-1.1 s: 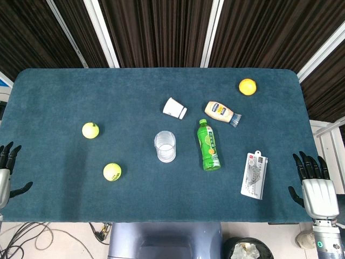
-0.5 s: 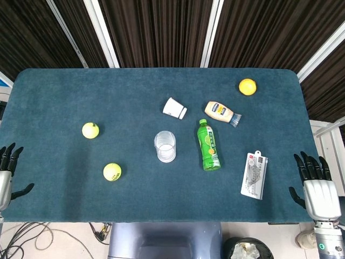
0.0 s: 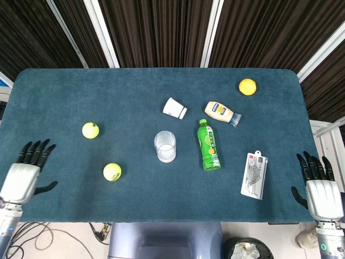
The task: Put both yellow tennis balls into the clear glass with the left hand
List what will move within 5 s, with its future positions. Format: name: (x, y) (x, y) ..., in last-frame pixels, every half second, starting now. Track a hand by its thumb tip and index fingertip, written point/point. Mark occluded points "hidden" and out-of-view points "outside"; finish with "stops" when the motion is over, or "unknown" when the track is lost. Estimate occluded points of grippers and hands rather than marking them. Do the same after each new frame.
yellow tennis ball with black lettering: (112, 172) (112, 172) (112, 172) (111, 171) (114, 157) (133, 135) (150, 129) hidden (165, 149) stops
left robot hand: (57, 182)/(56, 145) (92, 185)/(105, 152) (109, 187)/(126, 159) (113, 183)/(126, 163) (118, 166)/(126, 149) (137, 143)/(145, 126) (157, 141)/(169, 123) (162, 145)/(177, 128) (159, 144)/(176, 125) (130, 136)/(143, 112) (97, 132)/(104, 104)
right robot hand: (293, 187)/(298, 154) (294, 187)/(299, 154) (296, 186)/(302, 153) (297, 186)/(304, 153) (298, 186)/(305, 153) (297, 186)/(305, 153) (297, 186)/(304, 154) (298, 186)/(305, 153) (298, 186)/(305, 153) (297, 186)/(304, 153) (296, 187)/(302, 154)

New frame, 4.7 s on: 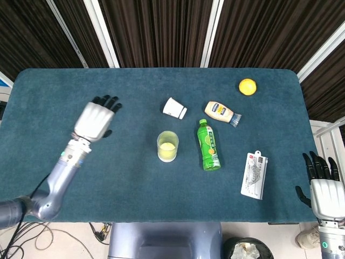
yellow tennis ball: hidden (91, 130) (91, 130) (91, 130) (91, 131) (93, 130) (112, 124) (148, 127) (163, 133) (165, 137) (167, 144)
left robot hand: (112, 131)/(122, 105) (87, 132)/(93, 104) (86, 141)/(93, 114) (87, 146)/(95, 120) (91, 143)/(98, 122) (97, 139)/(102, 121) (115, 133)/(120, 115) (150, 136)/(158, 117) (164, 142)/(174, 124) (165, 146)/(176, 128) (159, 153)/(174, 128)

